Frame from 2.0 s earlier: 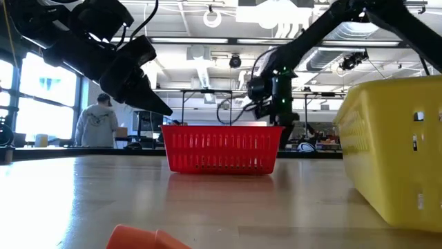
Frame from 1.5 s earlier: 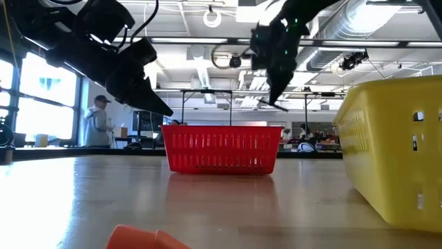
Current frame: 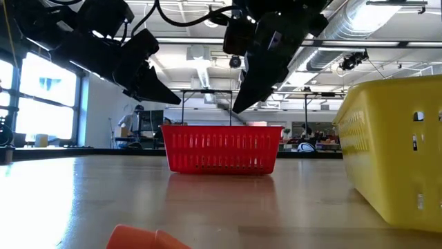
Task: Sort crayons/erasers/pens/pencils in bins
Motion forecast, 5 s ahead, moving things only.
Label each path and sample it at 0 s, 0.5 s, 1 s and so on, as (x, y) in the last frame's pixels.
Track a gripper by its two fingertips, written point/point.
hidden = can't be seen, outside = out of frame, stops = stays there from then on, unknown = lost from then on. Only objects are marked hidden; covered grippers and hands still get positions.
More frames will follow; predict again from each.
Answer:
yellow plastic basket: (395, 149) (395, 149) (395, 149) (395, 149) (395, 149) (395, 149) (395, 149) (395, 149) (395, 149) (395, 149) (387, 138)
orange cap eraser: (146, 241) (146, 241) (146, 241) (146, 241) (146, 241) (150, 240) (188, 190) (311, 24) (423, 47) (419, 165) (426, 193)
robot's left gripper: (181, 96)/(181, 96) (181, 92)/(181, 92) (169, 54)/(169, 54) (150, 5)/(150, 5) (133, 142)/(82, 127) (172, 216)/(142, 238) (157, 196)/(156, 197) (314, 2)/(314, 2) (413, 26)/(413, 26) (408, 41)/(427, 26) (319, 100)/(324, 96)
robot's right gripper: (238, 108)/(237, 111) (241, 76)/(239, 79) (270, 55)/(270, 55) (296, 46)/(296, 46) (308, 33)/(308, 33) (308, 40)/(308, 40) (308, 43)/(308, 43) (309, 49)/(309, 49) (311, 56)/(311, 56) (314, 63)/(314, 63) (326, 67)/(326, 67)

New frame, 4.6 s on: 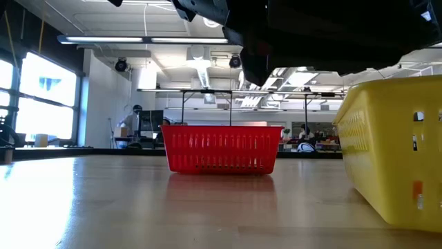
yellow plastic basket: (395, 149) (386, 136) (380, 128) (381, 128) (385, 128) (390, 128) (401, 128) (401, 128) (402, 129) (407, 129) (419, 138)
orange cap eraser: (418, 189) (428, 194) (433, 198) (432, 198) hidden hidden hidden hidden hidden hidden hidden
orange cap eraser: hidden hidden (188, 172) (161, 190) stops
orange cap eraser: hidden hidden (311, 176) (311, 176) (318, 175) (325, 175) (356, 176) (356, 176) (358, 176) (367, 173) (390, 157)
orange cap eraser: hidden hidden (340, 178) (342, 178) (350, 178) (359, 178) (393, 180) (393, 180) (396, 180) (407, 179) hidden
robot's left gripper: (407, 37)/(431, 17) (310, 132)/(313, 131) (369, 78)/(369, 78) (247, 38)/(247, 38) (149, 14)/(149, 14) outside outside (161, 11)/(161, 11) (168, 27)/(168, 27) (289, 53)/(289, 53) (302, 60)/(302, 60)
robot's right gripper: (314, 65)/(314, 65) (329, 66)/(329, 66) (338, 66)/(338, 66) (345, 1)/(345, 1) (318, 44)/(318, 44) (339, 66)/(339, 66) (376, 48)/(376, 48) outside/(423, 30) (406, 12)/(368, 25) (379, 60)/(379, 60) outside

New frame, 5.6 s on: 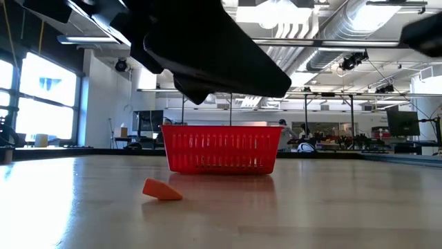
yellow plastic basket: hidden (430, 142) (404, 150) (403, 150) stops
orange cap eraser: (161, 190) (161, 190) (161, 190) (161, 190) (162, 190) (303, 9) hidden hidden hidden hidden hidden
robot's left gripper: (290, 73)/(290, 73) (237, 91)/(237, 91) (171, 80)/(162, 71) (160, 152)/(143, 149) (164, 182)/(163, 182) (286, 14)/(286, 13) outside outside outside (224, 32)/(221, 13) (179, 40)/(177, 37)
robot's right gripper: outside (441, 160)/(441, 160) (377, 149)/(377, 149) (418, 82)/(418, 82) (431, 38)/(431, 38) (360, 0)/(327, 10) outside outside outside (435, 102)/(435, 102) (414, 142)/(403, 142)

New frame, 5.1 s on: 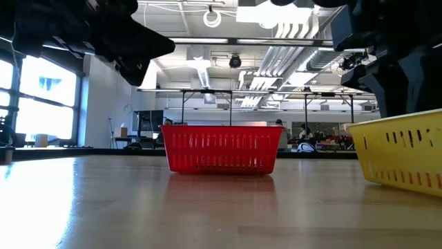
robot's left gripper: (177, 39)/(176, 37) (158, 39)/(158, 39) (140, 46)/(140, 46) (137, 57)/(137, 57) (133, 56)/(133, 56) (125, 55)/(125, 55) (120, 58)/(120, 58) stops
robot's right gripper: (413, 142)/(397, 143) (343, 44)/(341, 45) (300, 40)/(299, 40) (312, 50)/(312, 50) (332, 56)/(332, 56) (341, 52)/(341, 52) (336, 68)/(336, 68) (336, 71)/(336, 71) stops

